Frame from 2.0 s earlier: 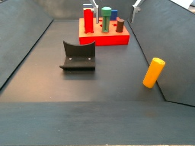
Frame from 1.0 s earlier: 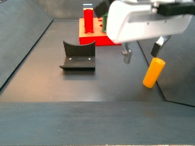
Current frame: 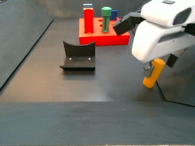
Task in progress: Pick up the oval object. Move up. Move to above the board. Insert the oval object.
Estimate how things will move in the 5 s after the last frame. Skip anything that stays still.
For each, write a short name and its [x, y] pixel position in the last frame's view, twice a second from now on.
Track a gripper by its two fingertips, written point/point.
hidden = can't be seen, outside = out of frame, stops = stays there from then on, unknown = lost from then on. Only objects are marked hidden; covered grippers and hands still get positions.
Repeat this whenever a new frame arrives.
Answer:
orange oval peg: [154, 73] [154, 73] [155, 72] [154, 70] [156, 69] [159, 63] [168, 58] [181, 51] [181, 36] [177, 19] hidden
gripper: [148, 75]/[168, 66] [149, 76]/[169, 67] [152, 72]/[161, 68] [150, 71]/[159, 67] [153, 70]/[162, 66] [154, 62]/[163, 58] [163, 58]/[173, 54] [177, 52]/[187, 47] [189, 37]/outside [190, 14]/outside outside

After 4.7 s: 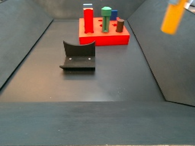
orange oval peg: [175, 12] hidden hidden hidden hidden hidden hidden hidden [106, 1] [102, 2] [98, 4]
gripper: [171, 3]/[185, 2] outside outside outside outside outside outside outside outside outside outside/[95, 1]

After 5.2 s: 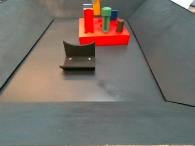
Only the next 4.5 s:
orange oval peg: [96, 4] [103, 5] [101, 9] [102, 9] [102, 10] [102, 10] [102, 11] [101, 11] [102, 13] [103, 14]
gripper: outside/[93, 1] outside/[101, 2] [100, 4]/[100, 7] [102, 6]/[102, 9] [102, 6]/[102, 9] [101, 6]/[101, 9] [101, 6]/[100, 9] [100, 7]/[100, 9] [101, 9]/[100, 12] [103, 13]/[103, 15]

